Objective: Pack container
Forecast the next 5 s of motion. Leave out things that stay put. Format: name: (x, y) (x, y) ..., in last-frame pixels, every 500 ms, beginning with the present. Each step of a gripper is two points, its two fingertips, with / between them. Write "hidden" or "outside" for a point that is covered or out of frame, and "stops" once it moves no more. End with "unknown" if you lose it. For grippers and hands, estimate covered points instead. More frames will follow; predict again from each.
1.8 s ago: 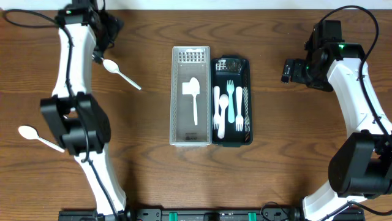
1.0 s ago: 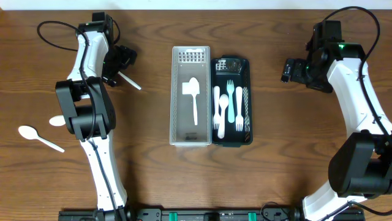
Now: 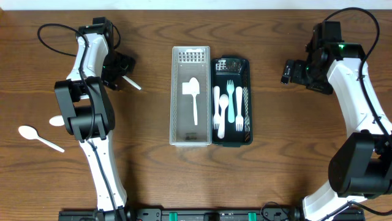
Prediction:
white plastic spoon: (120, 73) (119, 76) (119, 76) (124, 75) (151, 64) (184, 90) (184, 97) (183, 103) stops
robot's left gripper: (118, 89)/(129, 74) (122, 83)/(125, 79) (123, 81)/(124, 80) (123, 84)/(124, 83) (159, 57)/(160, 57) (184, 97)/(184, 97) (165, 87)/(195, 93) (38, 101)/(65, 72) (53, 133)/(63, 104) (68, 131)/(76, 106) (70, 133)/(79, 108)

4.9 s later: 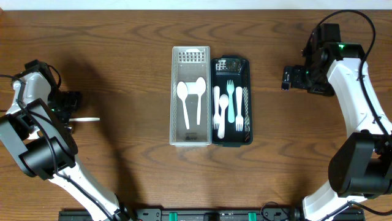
white plastic spoon: (73, 120) (73, 120) (73, 120) (73, 122) (73, 124) (75, 123) (107, 100) (163, 93) (190, 106) (194, 113) (194, 113)
robot's left gripper: (71, 133)/(79, 109) (71, 133)/(80, 108) (75, 131)/(80, 115) (78, 128)/(79, 124) (78, 128)/(79, 125) (79, 131)/(79, 131) (107, 86)/(108, 86) (166, 89)/(167, 89) (176, 106)/(195, 105) (103, 86)/(132, 73) (16, 145)/(26, 114)

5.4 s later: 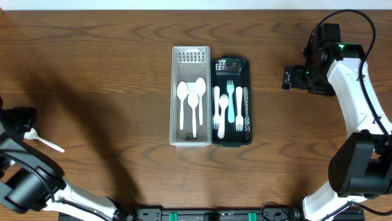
white plastic spoon: (39, 138) (39, 138) (39, 138) (39, 138) (42, 136) (46, 131) (51, 127) (147, 81) (176, 93) (188, 104) (188, 104)
robot's left gripper: (27, 151)/(35, 123) (30, 148)/(44, 124) (34, 147)/(50, 125) (37, 145)/(48, 129) (44, 140)/(46, 137) (45, 139)/(46, 138) (53, 126)/(53, 125) (148, 81)/(149, 81) (187, 98)/(187, 98) (174, 87)/(202, 94) (92, 11)/(126, 5)
robot's right gripper: (286, 86)/(316, 90) (286, 86)/(316, 90) (286, 86)/(316, 91) (286, 87)/(316, 92) (286, 87)/(316, 92) (286, 87)/(316, 92) (286, 87)/(317, 92) (286, 86)/(317, 91) (286, 86)/(317, 91) (286, 82)/(317, 86) (282, 16)/(314, 17)

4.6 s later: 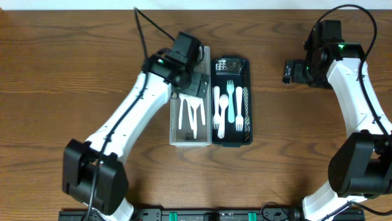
robot's left gripper: (172, 78)/(201, 84) (68, 4)/outside (65, 38)/(100, 30) (83, 107)/(118, 101) (80, 111)/(116, 105) stops
robot's right gripper: (286, 76)/(316, 80) (284, 5)/(317, 6) (290, 17)/(327, 11) (295, 80)/(331, 82) (298, 88)/(333, 93) (291, 110)/(324, 114) (291, 125)/(324, 128) (299, 131)/(335, 134) (299, 114)/(336, 116) (285, 122)/(319, 122) (284, 123)/(319, 122)

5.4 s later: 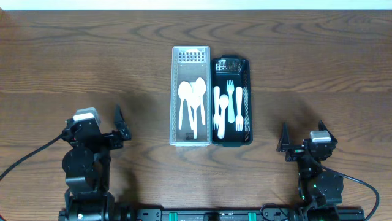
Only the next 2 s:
robot's left gripper: (83, 114)/(118, 108) (102, 129)/(138, 132) (115, 122)/(148, 127) stops

